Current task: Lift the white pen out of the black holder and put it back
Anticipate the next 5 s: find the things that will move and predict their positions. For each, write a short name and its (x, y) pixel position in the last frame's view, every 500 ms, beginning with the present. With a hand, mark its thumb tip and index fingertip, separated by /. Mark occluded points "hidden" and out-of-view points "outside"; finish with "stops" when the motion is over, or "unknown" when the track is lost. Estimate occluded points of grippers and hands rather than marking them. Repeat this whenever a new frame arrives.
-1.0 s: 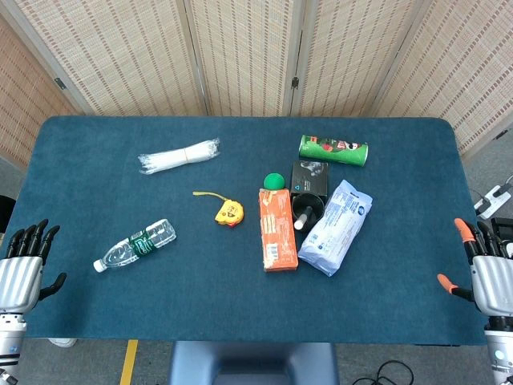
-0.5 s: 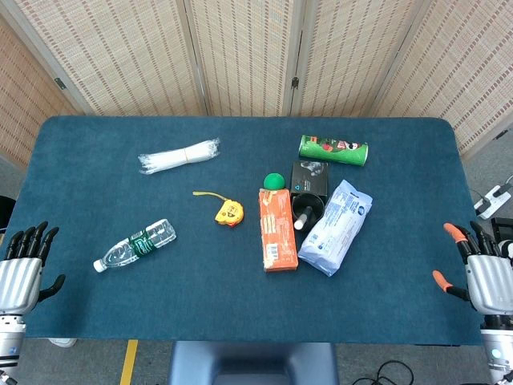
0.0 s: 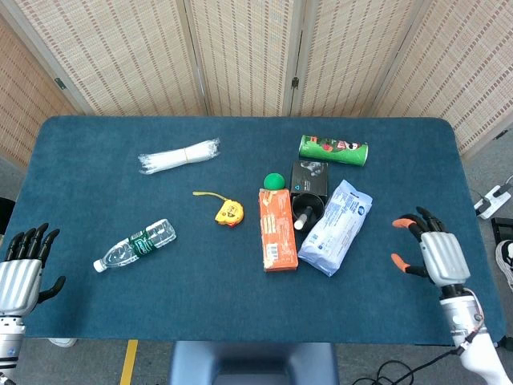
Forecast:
white pen: (304, 217) (304, 217) (303, 217) (301, 215) (301, 212) (319, 192) (321, 193) (325, 187) (330, 184) (332, 183) (326, 185)
left robot hand: (63, 278)/(58, 231) (58, 280)/(50, 233) (56, 281)/(48, 234) (54, 282)/(46, 234) (54, 282)/(45, 235) (59, 280)/(53, 233) (63, 279)/(57, 232) stops
right robot hand: (393, 256)/(394, 224) (339, 234)/(336, 210) (312, 229)/(310, 210) (300, 224)/(301, 210) (299, 220)/(301, 207) (320, 198)/(325, 184) (325, 196)/(337, 173) (327, 191)/(341, 168) (331, 188)/(341, 171) (332, 188)/(340, 175) (330, 187)/(343, 170)

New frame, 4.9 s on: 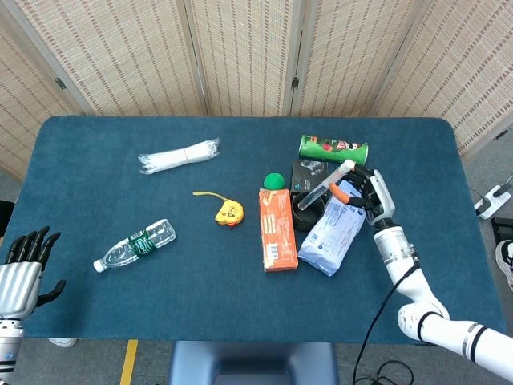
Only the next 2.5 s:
white pen: (326, 184) (327, 188) (319, 185) (304, 195) (299, 199) (293, 199)
right robot hand: (331, 185)/(345, 168) (326, 192)/(333, 180) (322, 187)/(335, 168) (306, 201)/(312, 187) (302, 207)/(304, 194) (308, 213)/(316, 167)

